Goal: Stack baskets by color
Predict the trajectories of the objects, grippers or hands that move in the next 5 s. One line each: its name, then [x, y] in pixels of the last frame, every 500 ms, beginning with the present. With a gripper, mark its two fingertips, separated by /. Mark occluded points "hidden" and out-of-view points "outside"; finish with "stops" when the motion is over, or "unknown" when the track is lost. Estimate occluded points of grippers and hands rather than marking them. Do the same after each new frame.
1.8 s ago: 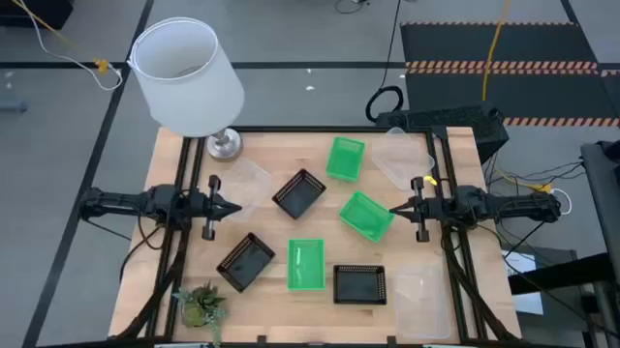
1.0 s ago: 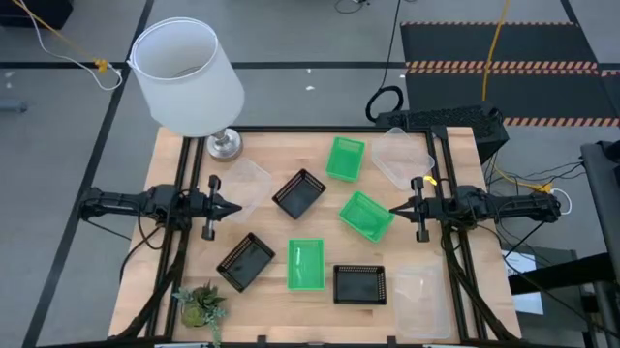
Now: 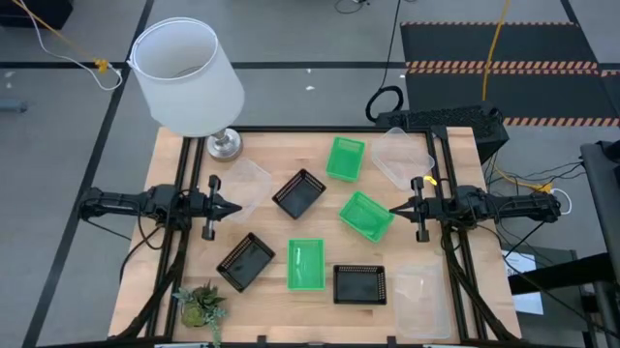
robot's left gripper: [242, 209]/[242, 210] [242, 209]/[242, 210] [242, 209]/[242, 210] [242, 209]/[242, 210] [242, 209]/[242, 210] [242, 209]/[242, 210] [242, 209]/[242, 210] [242, 209]/[242, 210] [242, 209]/[242, 210] [236, 202]/[236, 203] [222, 188]/[222, 189]
robot's right gripper: [388, 214]/[388, 214] [388, 214]/[388, 214] [388, 214]/[388, 214] [388, 214]/[388, 214] [388, 213]/[388, 213] [396, 204]/[396, 204] [399, 193]/[399, 193] [393, 189]/[393, 189] [380, 191]/[380, 191] [378, 188]/[378, 188] [374, 190]/[374, 190]

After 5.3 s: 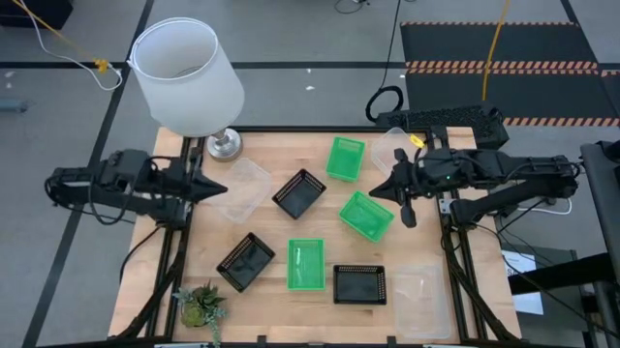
green plastic basket: [366, 216] [366, 216] [366, 216] [366, 216] [366, 213] [362, 213] [355, 214] [346, 218] [336, 222] [334, 223] [330, 223]
robot's left gripper: [232, 191]/[232, 191] [253, 204]/[252, 204] [274, 228]/[274, 229] [291, 232]/[290, 233] [298, 229]/[298, 229] [301, 229]/[301, 229] [305, 229]/[305, 230] [315, 237]/[310, 250] [322, 244]/[317, 257] [321, 234]/[316, 244] [318, 238]/[317, 239]
robot's right gripper: [369, 196]/[369, 196] [364, 216]/[364, 216] [363, 230]/[363, 230] [364, 234]/[364, 228] [361, 234]/[362, 226] [362, 225]/[362, 224] [361, 229]/[361, 228] [357, 228]/[357, 228] [351, 232]/[351, 231] stops

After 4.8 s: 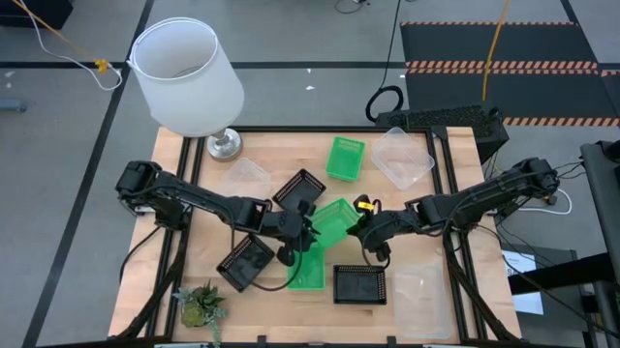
green plastic basket: [332, 223] [327, 223] [315, 236] [309, 250] [306, 261] stops
robot's left gripper: [320, 233]/[317, 239] [317, 243]/[317, 244] [310, 258]/[310, 258] [312, 274]/[312, 275] [306, 288]/[306, 289] [308, 289]/[309, 290] [308, 289]/[308, 290] [307, 285]/[308, 292] [307, 285]/[307, 295] [296, 301]/[296, 305] [286, 296]/[286, 299]
robot's right gripper: [347, 232]/[346, 232] [342, 235]/[340, 228] [355, 224]/[355, 209] [363, 219]/[364, 204] stops

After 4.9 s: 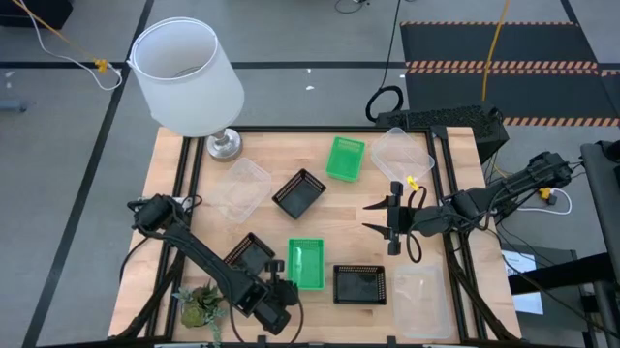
robot's left gripper: [289, 292]/[289, 295] [285, 280]/[285, 283] [283, 228]/[283, 230] [287, 215]/[286, 224] [283, 213]/[280, 223] [283, 216]/[279, 226] [289, 216]/[286, 221] [290, 208]/[287, 214] [286, 199]/[282, 209] [285, 207]/[283, 211] [292, 210]/[292, 210]

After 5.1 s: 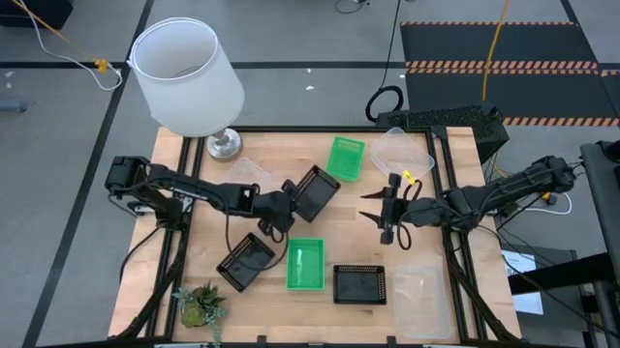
black plastic basket: [314, 193] [321, 208] [327, 222] [330, 224] [332, 224] [334, 225] [338, 230] [347, 245] [360, 280] [364, 293] [363, 283]
robot's left gripper: [296, 209]/[296, 209] [305, 221]/[305, 222] [304, 228]/[304, 229] [305, 229]/[305, 229] [307, 229]/[307, 229] [310, 228]/[309, 229] [313, 228]/[311, 229] [326, 228]/[320, 241] [322, 243]/[317, 259] [316, 269]/[311, 287] [322, 287]/[317, 297]
robot's right gripper: [359, 209]/[361, 196] [343, 200]/[346, 186] [321, 206]/[320, 193] [324, 206]/[323, 198] [330, 204]/[330, 203] [331, 209]/[329, 201] [332, 206]/[332, 206] [352, 228]/[352, 228] [371, 266]/[371, 266] [375, 279]/[375, 278] [372, 265]/[372, 265]

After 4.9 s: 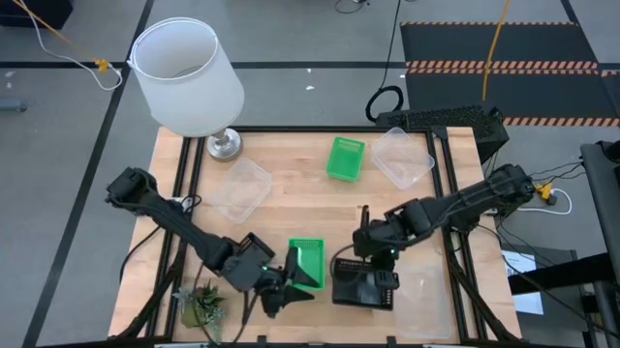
robot's left gripper: [319, 288]/[314, 299] [331, 277]/[326, 284] [332, 275]/[329, 279] [330, 280]/[330, 280] [330, 279]/[330, 279] [329, 279]/[329, 279] [331, 275]/[329, 277] [328, 262]/[323, 275] [320, 263]/[317, 276] stops
robot's right gripper: [372, 268]/[372, 268] [374, 264]/[374, 264] [366, 263]/[366, 262] [362, 266]/[362, 265] [358, 262]/[357, 258] [357, 259]/[357, 255] [357, 257]/[357, 256] [366, 270]/[366, 270] stops

